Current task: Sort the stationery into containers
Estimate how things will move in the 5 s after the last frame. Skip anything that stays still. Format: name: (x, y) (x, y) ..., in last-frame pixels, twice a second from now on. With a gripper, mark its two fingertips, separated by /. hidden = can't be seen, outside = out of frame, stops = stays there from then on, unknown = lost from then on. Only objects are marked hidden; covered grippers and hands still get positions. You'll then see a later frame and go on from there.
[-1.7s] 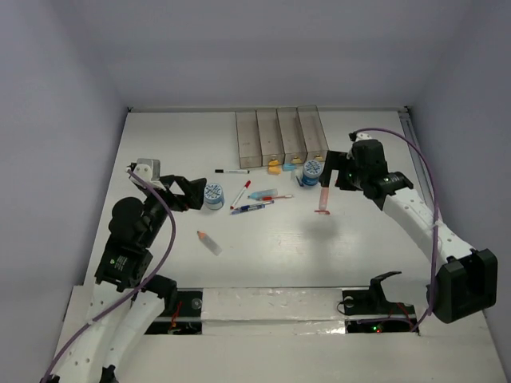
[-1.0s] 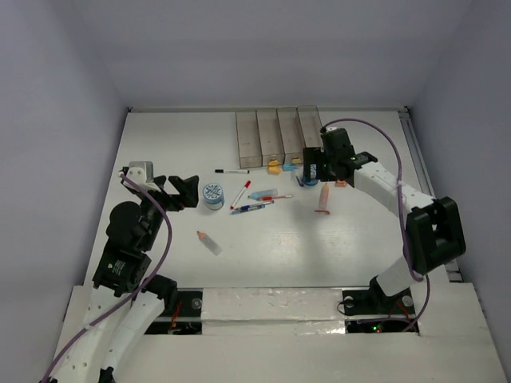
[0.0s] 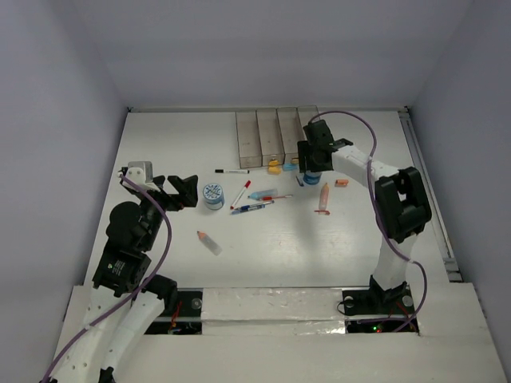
blue jar with patterned lid: (312, 172) (311, 141) (311, 110) (310, 117) (310, 123) (310, 122) (310, 122) (310, 122) (310, 122) (310, 122) hidden
blue jar with patterned lid: (213, 196) (213, 196) (213, 196) (213, 196) (213, 196) (213, 196) (213, 196) (210, 194) hidden hidden (320, 129)
robot's left gripper: (166, 175)/(196, 174) (160, 175)/(190, 171) (166, 178)/(195, 173) (170, 182)/(197, 177) (178, 186)/(204, 182) (200, 191)/(223, 190) (198, 196)/(220, 195) (204, 187)/(220, 187) (269, 103)/(287, 103) (307, 123)/(322, 123) (309, 125)/(323, 124)
robot's right gripper: (306, 168)/(324, 166) (301, 106)/(321, 106) (306, 105)/(325, 104) (305, 111)/(323, 111) (299, 104)/(322, 103) (297, 116)/(322, 117) (298, 138)/(322, 136) (299, 156)/(322, 154) (318, 173)/(341, 173) (326, 193)/(348, 195) (328, 197)/(350, 199)

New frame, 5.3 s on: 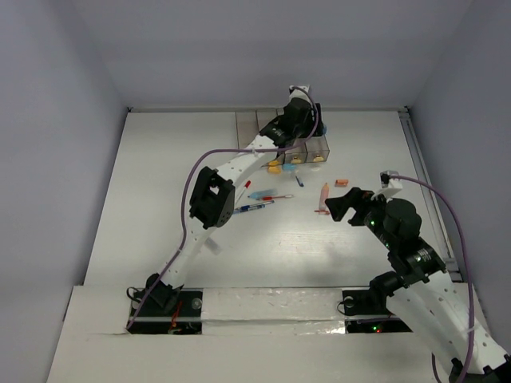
blue jar with patterned lid: (318, 128) hidden (315, 134) (316, 142) stops
robot's left gripper: (306, 127)/(321, 126) (304, 132)/(318, 131) (305, 134)/(319, 133) (305, 127)/(328, 127) (249, 75)/(281, 78) (179, 165)/(211, 165) (150, 174)/(183, 169) stops
robot's right gripper: (327, 198)/(349, 199) (325, 199)/(346, 200) (324, 199)/(346, 201) (324, 200)/(345, 201) (301, 213)/(313, 212) (252, 178)/(258, 174) (215, 174)/(222, 163) (213, 178)/(222, 162) (216, 179)/(225, 163) (218, 177)/(227, 163) (220, 178)/(224, 173)

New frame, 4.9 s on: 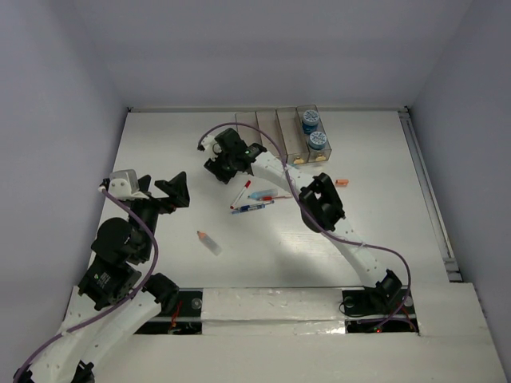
black-capped white marker: (232, 172) (229, 181) (225, 179) (267, 144) (306, 128) (295, 133) (293, 140) (293, 140) (293, 140) (293, 140) hidden
red-capped white marker: (240, 195) (242, 196) (244, 198) (244, 198) (244, 198) (244, 198) (244, 198) (244, 198) (243, 196) hidden (240, 158)
robot's left gripper: (153, 173)/(185, 170) (152, 172)/(185, 170) (152, 173)/(184, 171) (159, 172)/(191, 171) (188, 172)/(217, 176) (214, 183)/(233, 186) (230, 198)/(242, 199) (234, 201)/(245, 203) (233, 198)/(242, 200) (233, 196)/(234, 196) (236, 169)/(237, 169)
robot's right gripper: (220, 178)/(226, 168) (216, 184)/(221, 177) (218, 178)/(218, 178) (247, 109)/(247, 109) (303, 114)/(304, 114) (285, 116)/(299, 115) (289, 120)/(295, 119) (278, 124)/(281, 123) (268, 131)/(272, 130) (263, 132)/(272, 130) (250, 143)/(266, 142)

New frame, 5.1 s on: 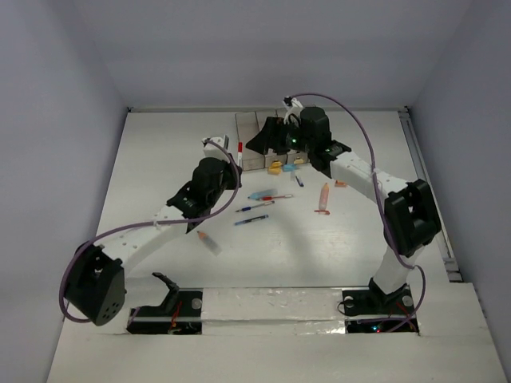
red-capped white marker: (240, 158) (245, 174) (254, 155) (284, 131) (291, 137) (290, 143) stops
grey highlighter with orange tip: (209, 243) (209, 243) (209, 243) (209, 243) (209, 243) (209, 243) (209, 243) (209, 243) (209, 239) (219, 195) (227, 175)
robot's left gripper: (238, 169)/(239, 169) (248, 169)/(249, 169) (237, 168)/(255, 169) (209, 159)/(237, 163) (190, 164)/(221, 168) (183, 163)/(214, 165) (139, 164)/(171, 154) (135, 166)/(166, 155) (142, 164)/(170, 156) (165, 162)/(183, 159) (209, 183)/(219, 182)
robot's right gripper: (246, 145)/(261, 144) (238, 152)/(245, 151) (241, 146)/(243, 145) (282, 112)/(285, 112) (289, 125)/(292, 124) (276, 126)/(296, 123) (223, 202)/(240, 187) (202, 245)/(216, 229) (206, 237)/(211, 232) (216, 191)/(221, 189) (224, 152)/(230, 150)

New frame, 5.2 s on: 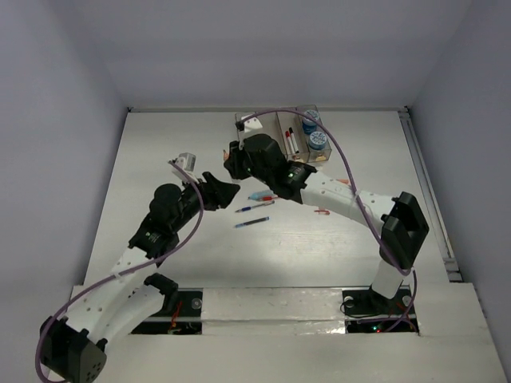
grey highlighter with orange tip: (231, 167) (234, 166) (234, 167) (225, 167) (218, 168) (226, 175) (228, 177) (228, 177) (233, 171) (246, 162) (256, 156)
orange highlighter cap: (342, 183) (342, 183) (342, 183) hidden hidden (342, 183) (341, 182) (340, 180) (337, 161) (312, 136) (281, 126)
robot's left gripper: (226, 185)/(236, 185) (233, 177)/(242, 176) (238, 176)/(239, 176) (232, 181)/(233, 181) (226, 181)/(227, 181) (232, 188)/(233, 188) (233, 189)/(234, 190) (234, 189)/(235, 190) (236, 185)/(237, 186) (251, 174)/(252, 175) (261, 171)/(262, 172)
robot's right gripper: (227, 161)/(233, 159) (231, 161)/(237, 159) (230, 163)/(236, 162) (284, 150)/(296, 149) (334, 182)/(348, 189) (331, 178)/(344, 190) (339, 172)/(347, 183) (339, 173)/(344, 178) (340, 168)/(343, 171) (304, 119)/(306, 119) (286, 117)/(286, 114)

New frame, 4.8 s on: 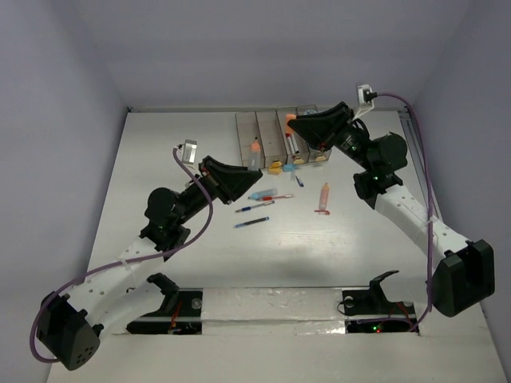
grey highlighter with orange tip: (255, 156) (257, 156) (257, 156) (256, 156) (256, 156) (256, 156) (258, 156) (258, 156) (265, 159) (267, 162) (267, 163)
orange highlighter cap: (291, 124) (270, 130) (265, 129) (262, 127) (262, 124) (260, 128) (259, 133) (261, 138) (268, 143) (271, 147) (271, 148)
robot's left gripper: (259, 171)/(260, 172) (261, 170)/(262, 171) (261, 171)/(262, 172) (261, 171)/(262, 172) (261, 171)/(262, 172) (261, 171)/(262, 172) (261, 169)/(262, 170) (260, 169)/(261, 170) (265, 172)/(266, 173) (273, 177)/(274, 178) (270, 175)/(271, 176)
robot's right gripper: (291, 118)/(292, 116) (271, 124)/(270, 121) (267, 122)/(266, 119) (263, 122)/(261, 119) (264, 119)/(263, 116) (261, 123)/(259, 120) (259, 133)/(257, 130) (259, 137)/(259, 135) (266, 142)/(266, 140) (271, 150)/(271, 147) (268, 149)/(268, 146)

